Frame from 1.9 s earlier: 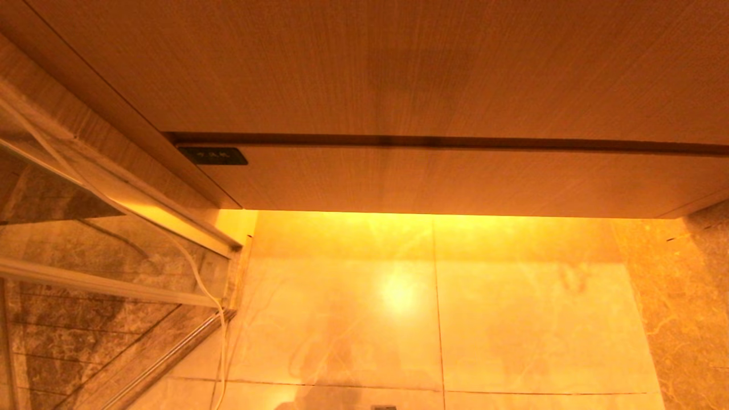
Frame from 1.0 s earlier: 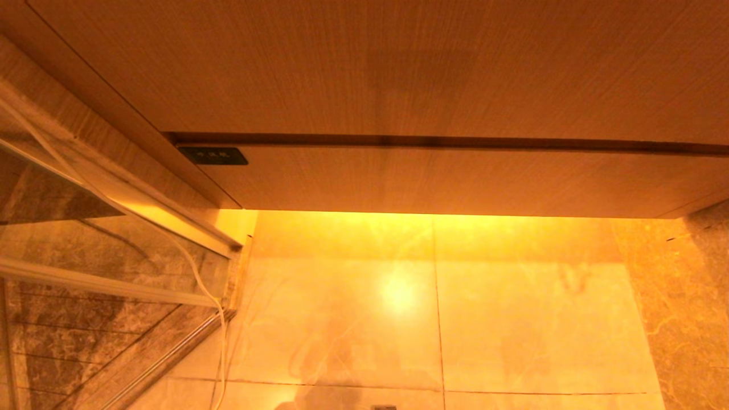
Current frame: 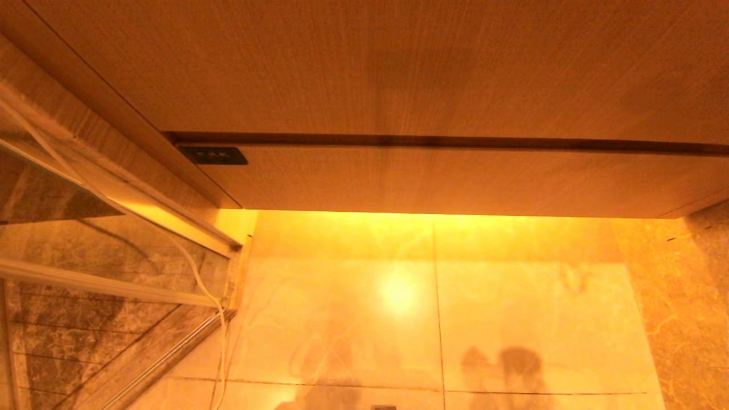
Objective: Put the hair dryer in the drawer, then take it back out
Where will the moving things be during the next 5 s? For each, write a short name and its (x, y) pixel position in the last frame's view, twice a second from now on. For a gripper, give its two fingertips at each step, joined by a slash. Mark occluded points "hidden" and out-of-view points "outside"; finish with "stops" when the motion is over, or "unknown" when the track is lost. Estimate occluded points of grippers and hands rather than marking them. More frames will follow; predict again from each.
robot's right gripper: outside (675, 290)/(674, 288) (627, 252)/(627, 251) (603, 214)/(603, 213) (592, 202)/(592, 199) (588, 223)/(592, 193) (557, 227)/(566, 171) (530, 211)/(538, 146) (511, 201)/(518, 139) (520, 203)/(523, 137) (554, 201)/(553, 127)

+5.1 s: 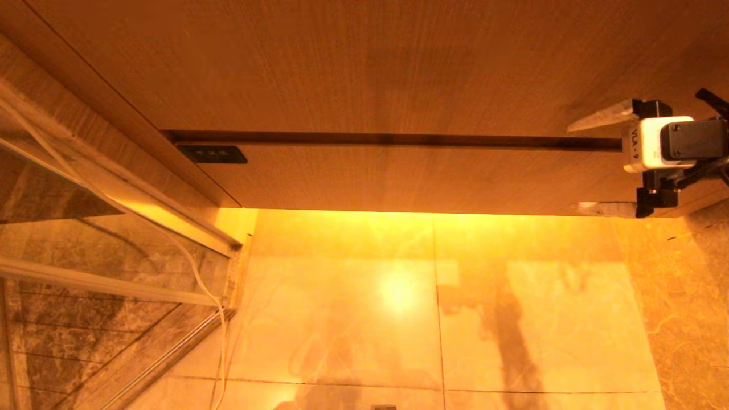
robot's right gripper: (564, 196)/(561, 119) (559, 220)/(551, 142) (515, 232)/(523, 161) (492, 219)/(507, 155) (499, 216)/(506, 151) (493, 206)/(503, 142) (488, 196)/(500, 132) (487, 196)/(498, 133) (483, 198)/(492, 136) (491, 191)/(500, 128) (514, 187)/(527, 122)

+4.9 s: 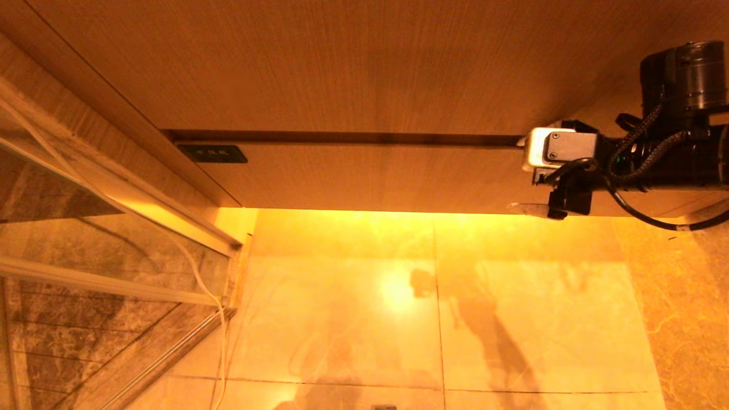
robot's right gripper: (512, 189)/(524, 125) (526, 181)/(544, 111) (536, 213)/(549, 141) (520, 223)/(540, 153) (488, 229)/(508, 161) (503, 229)/(519, 159) (499, 223)/(514, 154) (489, 211)/(504, 146) (491, 205)/(507, 140) (501, 203)/(518, 135) (502, 201)/(517, 135)

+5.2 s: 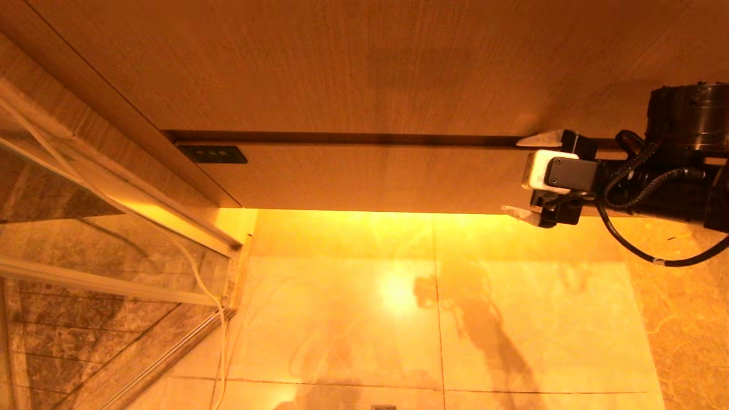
robot's right gripper: (500, 199)/(516, 134) (493, 196)/(509, 133) (489, 197)/(503, 136) (497, 219)/(506, 159) (510, 233)/(516, 171) (525, 236)/(532, 173) (539, 213)/(555, 145) (528, 208)/(544, 140) (500, 201)/(516, 138) (488, 194)/(507, 134) (481, 199)/(497, 141)

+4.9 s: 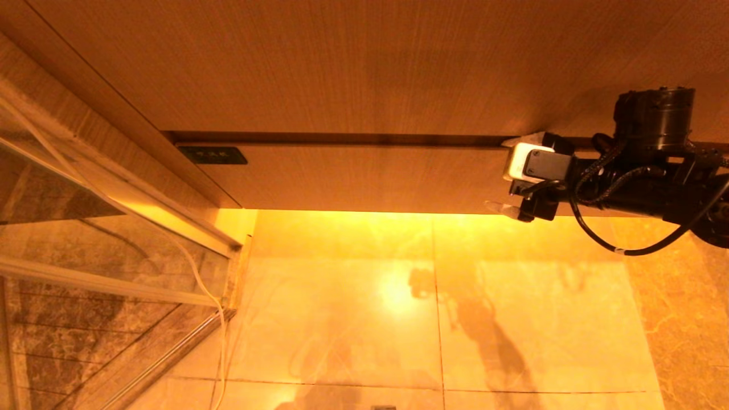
wooden drawer: (444, 175) (444, 176) (446, 189) (448, 202) (448, 203) (448, 198) (448, 202) (449, 208) (451, 219) (452, 233) (452, 249)
robot's right gripper: (483, 195)/(500, 137) (481, 217)/(491, 161) (494, 241)/(499, 183) (526, 242)/(531, 177) (629, 250)/(636, 164) (687, 256)/(706, 156) outside (715, 247)/outside (639, 223)/(671, 149) (624, 221)/(653, 157) (637, 213)/(659, 165)

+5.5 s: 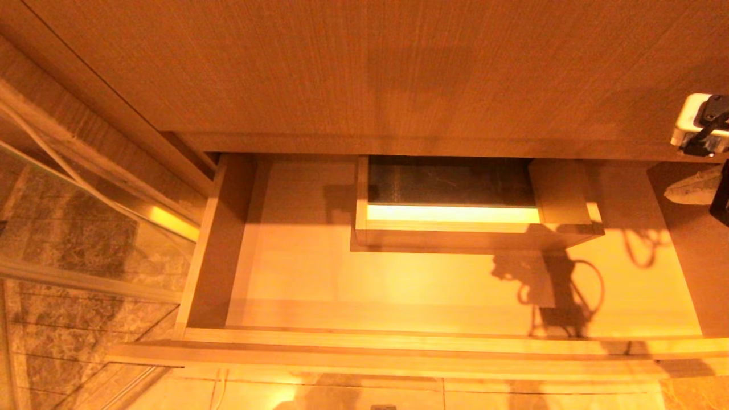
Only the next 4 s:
wooden drawer: (453, 264) (454, 277) stops
robot's right gripper: (659, 180)/(659, 178) outside outside outside outside stops

